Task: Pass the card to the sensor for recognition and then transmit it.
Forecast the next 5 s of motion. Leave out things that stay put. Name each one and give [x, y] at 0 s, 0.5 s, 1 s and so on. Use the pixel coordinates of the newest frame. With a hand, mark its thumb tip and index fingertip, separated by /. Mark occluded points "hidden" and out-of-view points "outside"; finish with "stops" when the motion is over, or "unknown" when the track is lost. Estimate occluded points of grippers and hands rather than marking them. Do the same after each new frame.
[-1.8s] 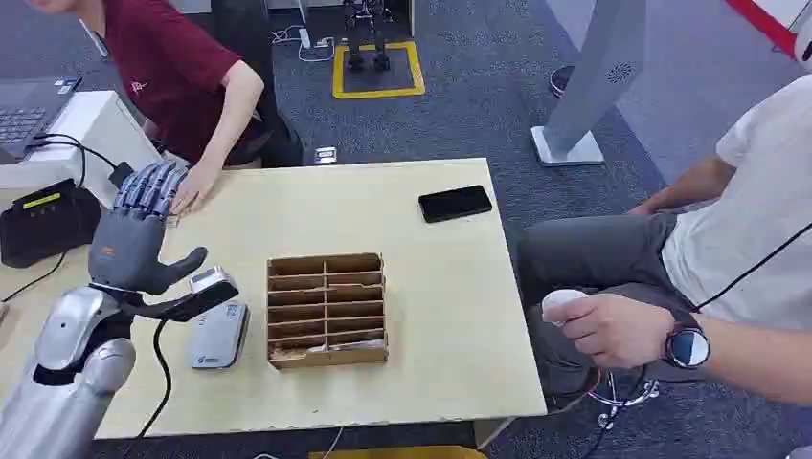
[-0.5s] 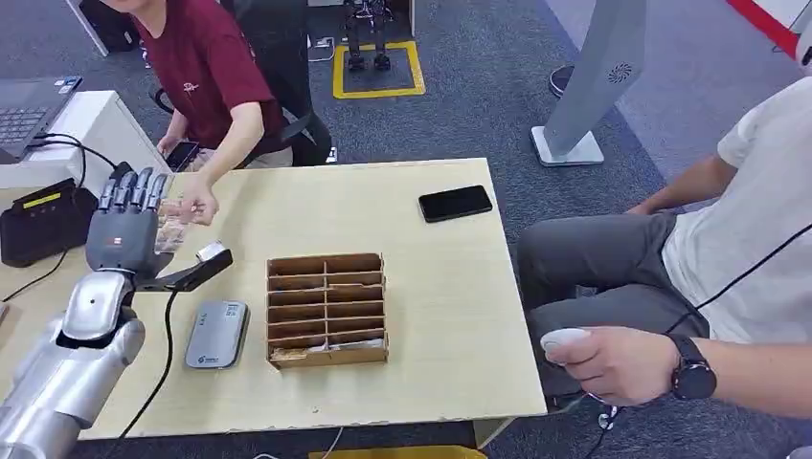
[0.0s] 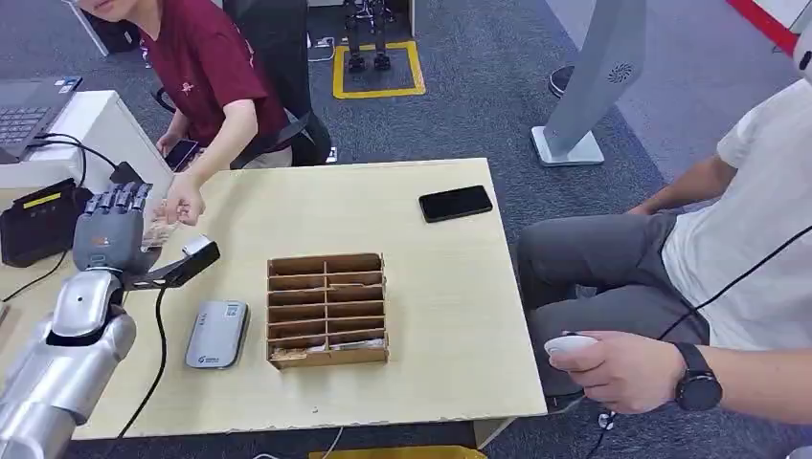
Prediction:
tan printed card: [157, 228] [153, 222] [157, 228] [181, 264] [189, 286] [192, 304] [193, 311] [195, 311] [195, 313] stops
white VR controller: [584, 356] [607, 350] [660, 353] [684, 361] [665, 366] [639, 371] [622, 373] [613, 376] [606, 382] [599, 388] [595, 392]
left robot hand: [157, 250]/[148, 185] [150, 229]/[144, 206] [156, 225]/[148, 214] [175, 263]/[161, 249] [181, 286]/[166, 271] [183, 304]/[168, 287] [187, 310]/[172, 295] [189, 309]/[175, 297] [188, 309]/[175, 296] [188, 309]/[175, 296] [192, 316]/[181, 302]
human hand (maroon shirt, near arm) on the left: [164, 212]/[169, 222] [166, 210]/[171, 225] [223, 212]/[231, 226] [240, 213]/[248, 228] [245, 222]/[257, 236] [249, 233]/[266, 245] stops
human hand (maroon shirt, far arm) on the left: [169, 146]/[160, 156] [163, 147]/[156, 154] outside outside outside [108, 93]/[94, 85] outside outside outside outside outside
human hand (white shirt) on the right: [574, 333]/[549, 360] [591, 324]/[571, 346] [646, 325]/[616, 343] [672, 337]/[639, 350] [652, 343]/[623, 358] [624, 348]/[599, 364] [605, 351]/[584, 368] [595, 354]/[576, 374] [589, 361]/[572, 383] [583, 369]/[569, 392] [581, 369]/[567, 392]

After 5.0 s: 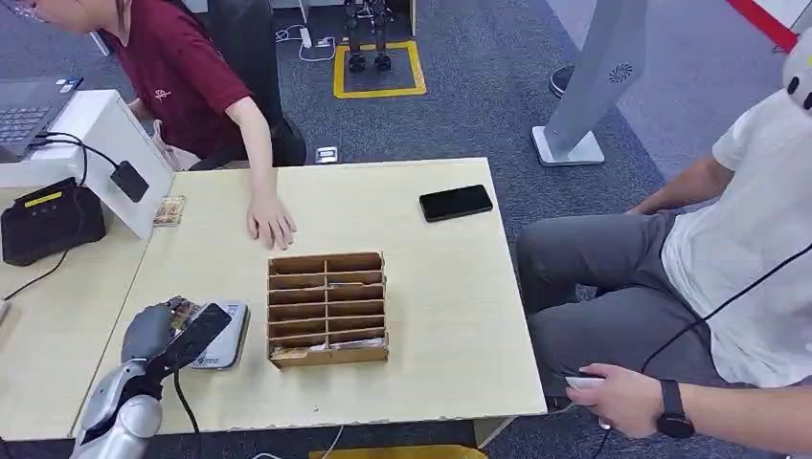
tan printed card: [194, 318] [194, 325] [195, 325] [164, 254] [132, 184] [108, 157] [117, 167] [134, 180] [151, 193] [169, 205] [168, 207]
white VR controller: [595, 392] [603, 360] [655, 318] [616, 301] [577, 284] [574, 294] [587, 292] [652, 276] [717, 260] [782, 243] [749, 257]
left robot hand: [192, 316]/[181, 302] [203, 321]/[194, 307] [206, 321]/[197, 307] [165, 252]/[149, 241] [124, 183]/[101, 175] [96, 164]/[81, 148] [101, 172]/[84, 155] [149, 223]/[136, 183] [197, 273]/[189, 211] [245, 323]/[241, 240] [264, 351]/[271, 271]
human hand (maroon shirt, near arm) on the left: [252, 237]/[269, 249] [249, 228]/[261, 241] [249, 228]/[261, 241] [199, 188]/[216, 207] [150, 147]/[171, 174] [119, 151]/[119, 164] [119, 160]/[117, 170] [138, 168]/[137, 179] [156, 177]/[157, 188] [175, 185]/[178, 197] [163, 150]/[163, 151]
human hand (white shirt) on the right: [581, 369]/[567, 392] [589, 337]/[568, 354] [647, 289]/[606, 306] [609, 276]/[576, 288] [571, 262]/[546, 270] [571, 271]/[538, 282] [580, 269]/[547, 280] [645, 253]/[613, 260] [709, 238]/[680, 240] [774, 222]/[746, 219] [741, 236]/[715, 235]

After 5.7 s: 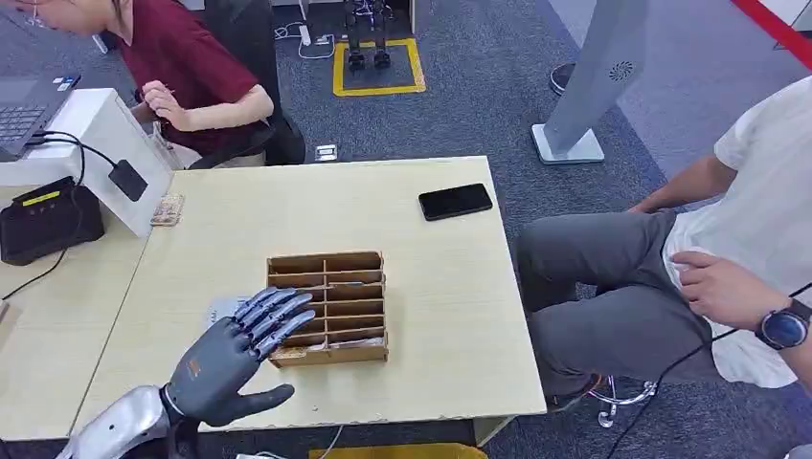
white VR controller: [704, 275] [697, 279] [688, 283] [679, 285] [675, 287] [672, 288] [671, 289] [670, 291] [668, 293] [686, 283] [731, 254]
left robot hand: [292, 389]/[313, 314] [285, 384]/[318, 323] [282, 387]/[315, 325] [284, 389]/[312, 322] [287, 391]/[315, 323] [289, 392]/[317, 323] [291, 392]/[318, 323] [291, 391]/[317, 322] [291, 393]/[317, 324] [289, 390]/[312, 330] [286, 378]/[304, 340]
human hand (maroon shirt, near arm) on the left: [147, 101]/[143, 87] [140, 132]/[129, 137] [140, 133]/[129, 138] [140, 131]/[129, 136] stops
human hand (white shirt) on the right: [695, 256]/[671, 257] [686, 261]/[660, 264] [680, 264]/[655, 266] [671, 266]/[646, 269] [669, 270]/[641, 274] [667, 273]/[637, 278] [666, 275]/[635, 280] [664, 277]/[634, 282] [664, 279]/[634, 286] [682, 269]/[652, 276] [726, 237]/[694, 245]

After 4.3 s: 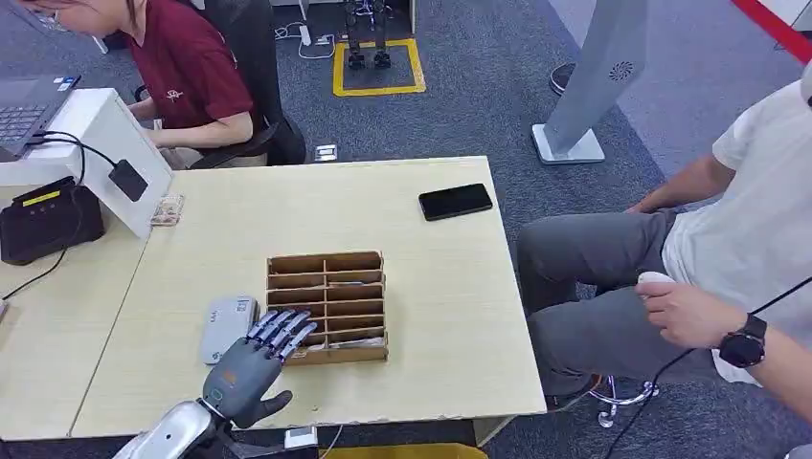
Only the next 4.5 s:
tan printed card: [296, 353] [294, 354] [292, 356] [275, 324] [160, 200] [92, 147] [106, 167] [123, 185] [140, 193] [165, 198]
white VR controller: [667, 294] [713, 265] [758, 237] [785, 219] [688, 297] [666, 309] [661, 333] [675, 358] [694, 360] [721, 342]
left robot hand: [291, 394]/[316, 326] [288, 383]/[307, 336] [285, 371]/[298, 345] [268, 330]/[272, 314] [157, 200]/[158, 183] [92, 149]/[91, 133] [103, 173]/[100, 156] [121, 193]/[116, 167] [124, 217]/[112, 165] [117, 249]/[89, 167]
human hand (maroon shirt, near arm) on the left: [140, 131]/[129, 136] [139, 126]/[129, 132] [138, 122]/[128, 128] [161, 120]/[152, 120] [184, 139]/[176, 150] [134, 146]/[130, 162] [114, 159]/[110, 171] [128, 176]/[122, 188] [142, 180]/[137, 193] [165, 185]/[164, 198]
human hand (white shirt) on the right: [665, 282]/[636, 289] [709, 250]/[678, 257] [753, 218]/[720, 226] [779, 199]/[745, 207] [691, 274]/[651, 294] [669, 285]/[629, 306] [664, 307]/[620, 327] [675, 328]/[631, 350] [693, 330]/[649, 352] [718, 316]/[671, 328]

